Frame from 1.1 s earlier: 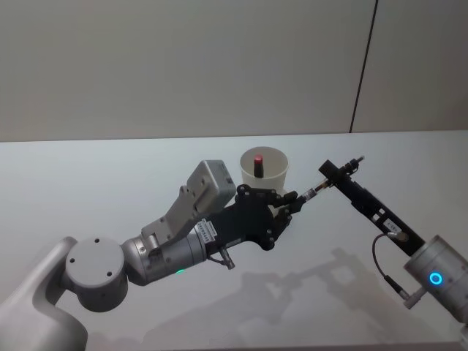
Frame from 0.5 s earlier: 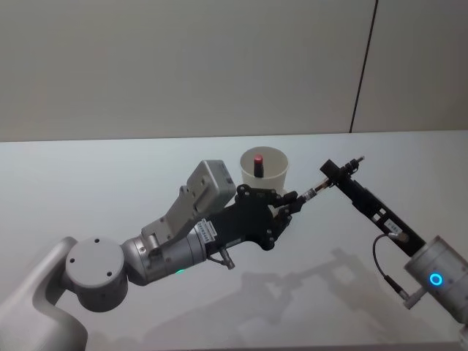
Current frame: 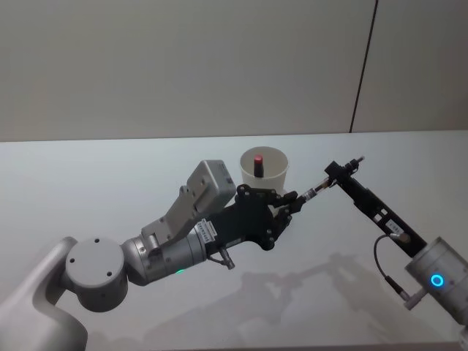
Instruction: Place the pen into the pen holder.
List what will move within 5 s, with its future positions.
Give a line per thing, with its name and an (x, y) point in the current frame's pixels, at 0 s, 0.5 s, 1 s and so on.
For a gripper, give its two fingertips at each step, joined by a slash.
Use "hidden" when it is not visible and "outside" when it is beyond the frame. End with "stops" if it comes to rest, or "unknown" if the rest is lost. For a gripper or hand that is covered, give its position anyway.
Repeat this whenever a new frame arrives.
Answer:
black pen: (320, 187) (320, 186) (320, 187) (322, 183) (323, 160) (316, 138) (304, 125) (298, 121) (291, 124) (284, 138) (282, 163)
robot's left gripper: (293, 197)/(297, 202) (293, 197)/(296, 203) (291, 189)/(303, 208) (285, 179)/(310, 219) stops
robot's right gripper: (329, 167)/(336, 171) (334, 169)/(336, 170) (334, 170)/(336, 171) (334, 163)/(337, 163) (331, 142)/(335, 141) (321, 119)/(325, 117) (307, 108)/(310, 105) (299, 103)/(303, 101) (291, 107)/(295, 104) (282, 119)/(286, 116) (270, 132)/(282, 124)

